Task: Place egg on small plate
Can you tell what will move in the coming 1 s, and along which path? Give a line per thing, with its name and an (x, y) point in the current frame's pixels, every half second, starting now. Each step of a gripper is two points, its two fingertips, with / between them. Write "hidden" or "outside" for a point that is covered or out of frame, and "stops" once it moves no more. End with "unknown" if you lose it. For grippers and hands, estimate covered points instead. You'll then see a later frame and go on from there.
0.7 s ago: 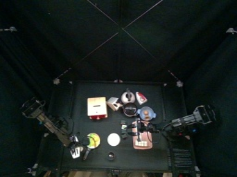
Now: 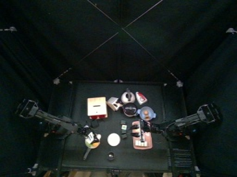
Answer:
white toy egg: (98, 137) (107, 135) (112, 136)
left gripper: (99, 141)/(98, 135) (108, 139)/(107, 133) (112, 140)/(111, 134)
right gripper: (130, 135)/(130, 128) (133, 138)/(132, 133) (133, 138)/(133, 134)

